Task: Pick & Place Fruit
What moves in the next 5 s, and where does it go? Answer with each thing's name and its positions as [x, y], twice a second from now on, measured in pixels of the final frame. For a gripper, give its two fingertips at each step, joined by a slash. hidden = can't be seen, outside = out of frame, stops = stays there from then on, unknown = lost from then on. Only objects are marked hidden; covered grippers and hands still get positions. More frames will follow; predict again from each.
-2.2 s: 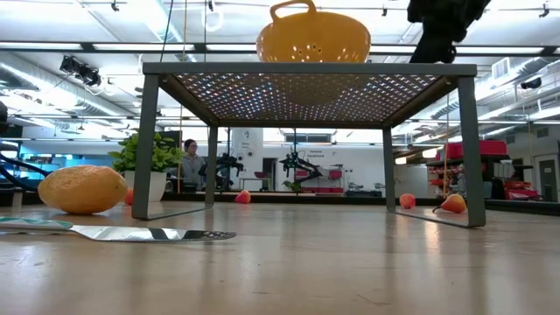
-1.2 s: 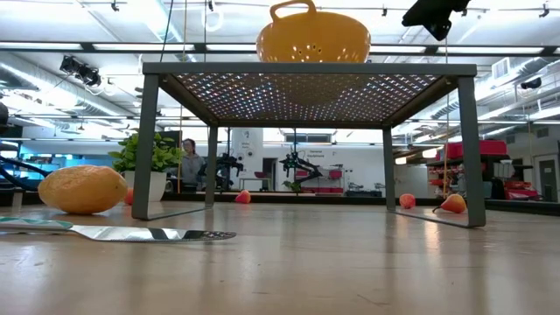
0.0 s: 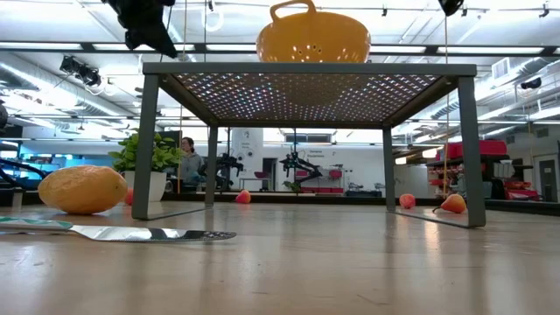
robot's left gripper: [175, 58]/[176, 58] [175, 72]/[175, 72] [161, 111]/[161, 111] [141, 135]/[141, 134] [142, 136]/[142, 135] [142, 140]/[142, 140] [140, 143]/[139, 141] [138, 145]/[137, 143] [140, 157]/[129, 155] [149, 170]/[129, 171] [153, 173]/[132, 176]

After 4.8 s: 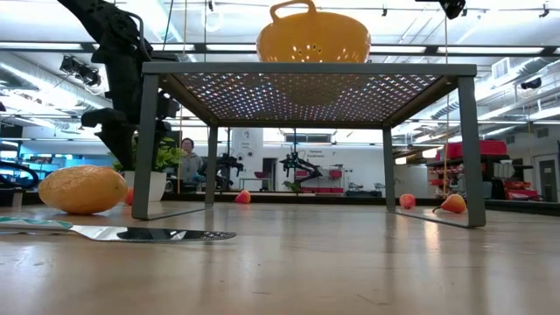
small red-yellow pear: [132, 197] [132, 197] [132, 197] [132, 197] [132, 197] [132, 197] [132, 197] [133, 195] [133, 186] [129, 169] [131, 148]
robot's left gripper: [153, 169]/[132, 171] [146, 182]/[124, 187] [147, 187]/[126, 193] [144, 196]/[123, 201] [140, 199]/[121, 205] [141, 198]/[129, 201] [138, 198]/[128, 201] [136, 193]/[126, 195] [142, 186]/[134, 188] [131, 169]/[122, 169] [136, 152]/[129, 152]

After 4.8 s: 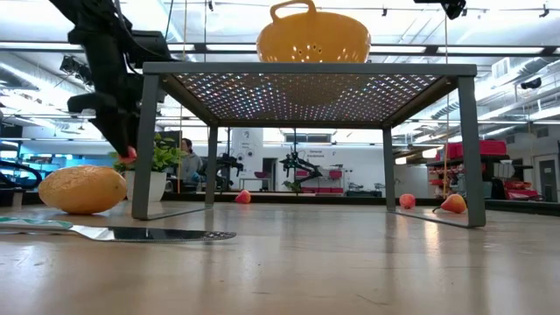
small red-yellow pear: [127, 155] [138, 137] [160, 115] [167, 102] [175, 83] [197, 26] [209, 0] hidden hidden hidden [279, 1]
robot's left gripper: [135, 155]/[127, 156] [148, 134]/[143, 133] [166, 116]/[162, 114] [178, 101]/[175, 95] [183, 93]/[180, 85] [205, 18]/[203, 6] outside outside outside outside outside

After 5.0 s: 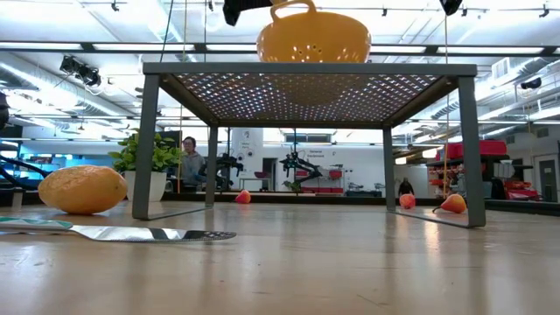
robot's left gripper: outside [293, 11]/outside [305, 18]/[306, 4] [305, 19]/[305, 4] [304, 25]/outside [304, 23]/[306, 2] [305, 16]/[305, 8] [305, 13]/[305, 11] outside outside outside

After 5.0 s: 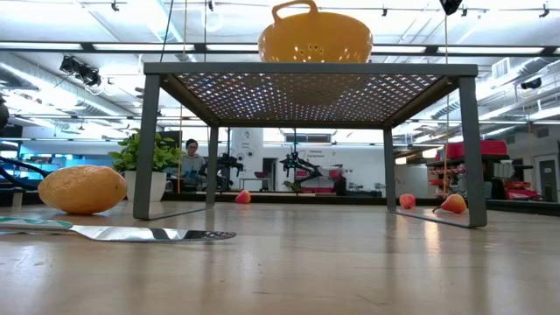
robot's right gripper: outside outside [420, 22]/[419, 25] [432, 37]/[431, 40] [459, 38]/[458, 41] [464, 41]/[463, 44] [463, 63]/[463, 64] [461, 74]/[462, 75] [445, 101]/[445, 102] [444, 101]/[445, 103] [433, 93]/[434, 95]

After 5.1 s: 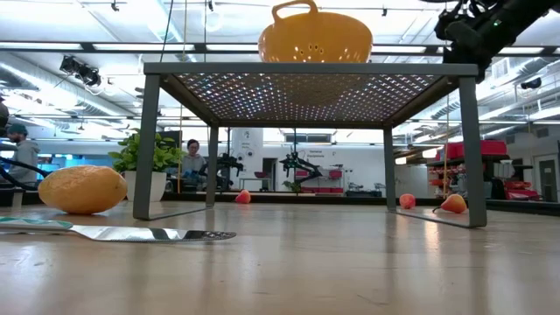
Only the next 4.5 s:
robot's right gripper: [431, 92]/[432, 93] [421, 85]/[422, 87] [425, 107]/[427, 109] [450, 128]/[455, 132] [458, 144]/[473, 149] [457, 145]/[465, 149] [456, 168]/[464, 173] [455, 187]/[462, 189] [457, 199]/[462, 198] [456, 199]/[460, 198]

